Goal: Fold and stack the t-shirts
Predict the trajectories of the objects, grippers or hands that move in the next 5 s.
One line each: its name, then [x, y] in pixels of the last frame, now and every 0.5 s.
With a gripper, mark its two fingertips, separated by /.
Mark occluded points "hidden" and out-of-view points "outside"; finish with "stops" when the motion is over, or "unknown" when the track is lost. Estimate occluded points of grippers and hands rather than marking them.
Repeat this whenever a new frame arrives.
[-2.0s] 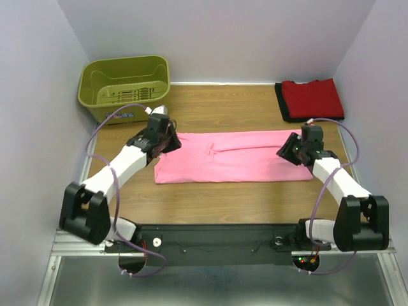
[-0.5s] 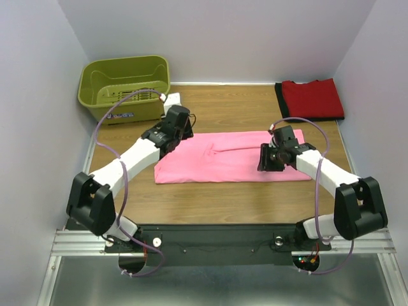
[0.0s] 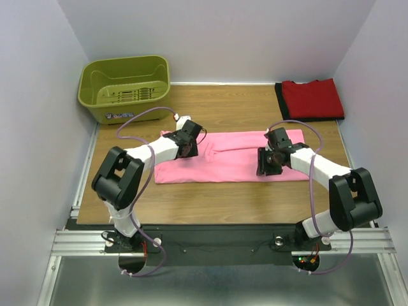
pink t-shirt: [233, 157] [234, 159] [247, 166] [247, 166] [246, 166] [247, 161] [248, 148] [253, 142] [255, 142] [250, 141] [248, 140]
left gripper: [197, 156]/[184, 157] [207, 148]/[187, 148] [215, 135]/[197, 134] [186, 135]/[161, 139] [156, 135]/[124, 145] [140, 138]/[106, 152] [141, 138]/[107, 152] [145, 137]/[112, 150] [155, 138]/[122, 147] [178, 151]/[155, 156] [201, 165]/[177, 167]
right gripper: [258, 175]/[279, 174] [252, 183]/[274, 181] [240, 196]/[262, 189] [228, 173]/[248, 165] [215, 150]/[234, 141] [214, 132]/[231, 125] [225, 112]/[242, 113] [233, 107]/[252, 109] [244, 152]/[264, 151] [230, 172]/[250, 168] [224, 166]/[248, 164]

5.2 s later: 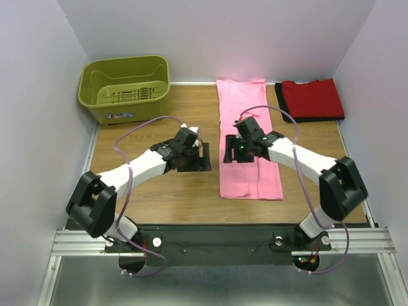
pink t-shirt: [247, 140] [247, 140] [247, 140] [247, 140] [246, 141] [244, 142] [244, 142] [243, 145] [241, 144] [240, 132] [240, 128]
left gripper: [210, 170]/[184, 171] [215, 179]/[194, 177] [220, 188]/[204, 184] [224, 194]/[212, 189] [220, 193]/[209, 187] [215, 192]/[204, 185] [214, 192]/[205, 187] [212, 196]/[207, 193] [210, 189]/[207, 187] [211, 156]/[208, 154] [213, 136]/[210, 135]
right gripper: [224, 163]/[250, 162] [241, 171]/[266, 173] [257, 179]/[281, 184] [271, 187]/[293, 193] [271, 191]/[289, 197] [270, 196]/[287, 201] [270, 198]/[283, 200] [271, 200]/[278, 199] [272, 187]/[276, 187] [268, 152]/[272, 151] [269, 138]/[273, 137]

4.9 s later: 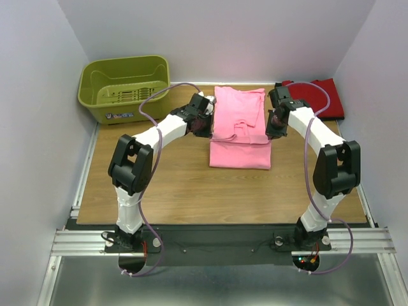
left gripper: [212, 138]/[209, 136] [214, 132]/[212, 131] [213, 134]/[210, 134] [213, 136]/[208, 135] [209, 133]/[194, 132] [188, 158]/[173, 157] [198, 149]/[186, 149] [207, 141]/[199, 141] [215, 133]/[210, 133] [218, 126]/[213, 126] [221, 128]/[212, 133]
right gripper: [268, 139]/[272, 138] [269, 136]/[273, 136] [266, 136]/[270, 136] [263, 134]/[271, 135] [256, 130]/[273, 133] [246, 143]/[262, 142] [251, 137]/[266, 139] [255, 131]/[270, 135] [258, 126]/[272, 132] [256, 128]/[270, 135] [244, 138]/[258, 144]

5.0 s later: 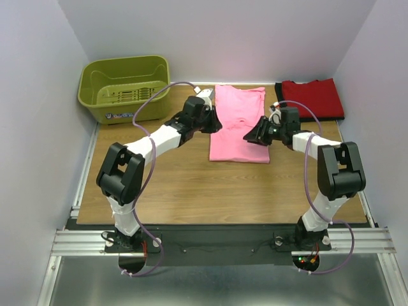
pink t-shirt: [239, 125] [239, 125] [239, 126] [239, 126] [237, 131] [233, 135] stops
left gripper: [221, 128]/[212, 133] [219, 152]/[211, 153] [217, 156]/[209, 157] [217, 156]/[209, 157] [213, 160]/[207, 161] [213, 144]/[205, 146] [212, 141]/[204, 142] [211, 152]/[199, 152] [210, 162]/[194, 162] [208, 167]/[193, 166] [206, 169]/[193, 168]
right gripper: [244, 138]/[258, 144] [231, 154]/[246, 157] [244, 160]/[257, 164] [261, 161]/[267, 164] [265, 157]/[269, 160] [257, 131]/[263, 134] [244, 135]/[254, 139] [252, 140]/[266, 145] [259, 145]/[279, 152] [263, 154]/[283, 161] [263, 164]/[284, 170]

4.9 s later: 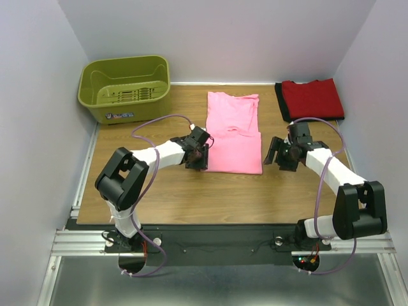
pink t-shirt: [232, 134] [232, 134] [232, 134] [232, 134] [231, 142] [228, 158] [226, 167] [226, 161] [226, 154] [225, 152] [224, 150]
left gripper: [206, 170]/[192, 168] [209, 168]/[197, 168] [209, 168]/[200, 168] [209, 168]/[201, 168] [206, 178]/[201, 177] [201, 197]/[197, 196] [199, 200]/[196, 198] [198, 179]/[195, 178] [196, 159]/[193, 158] [195, 152]/[192, 151] [196, 146]/[193, 145]
right gripper: [265, 163]/[285, 170] [256, 172]/[275, 175] [255, 173]/[271, 175] [256, 173]/[267, 174] [258, 179]/[263, 179] [262, 193]/[266, 192] [263, 189]/[267, 188] [259, 167]/[263, 166] [256, 145]/[259, 144] [251, 141]/[255, 139] [249, 141]/[252, 140]

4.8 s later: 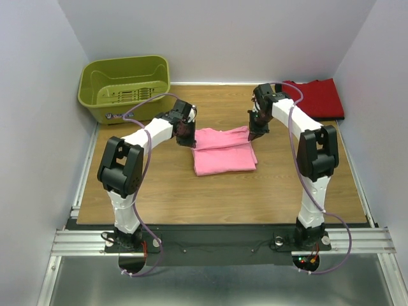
pink t-shirt: [224, 150] [223, 149] [223, 147] [224, 146] [224, 145] [224, 145] [224, 145] [224, 145] [224, 143] [227, 143] [230, 145]
left gripper: [195, 148]/[193, 147] [196, 143]/[193, 142] [197, 138]/[193, 138] [198, 131]/[186, 131] [192, 132]/[176, 133] [188, 148]/[172, 150] [199, 135]/[188, 137] [205, 129]/[198, 131] [209, 128]/[202, 130] [211, 125]/[202, 128] [206, 143]/[199, 145]
right gripper: [249, 140]/[252, 139] [249, 143]/[252, 142] [249, 142]/[254, 141] [251, 129]/[266, 130] [225, 134]/[245, 132] [224, 134]/[242, 130] [239, 121]/[254, 124] [235, 116]/[251, 120] [239, 130]/[251, 136] [247, 122]/[260, 129] [239, 145]/[254, 149]

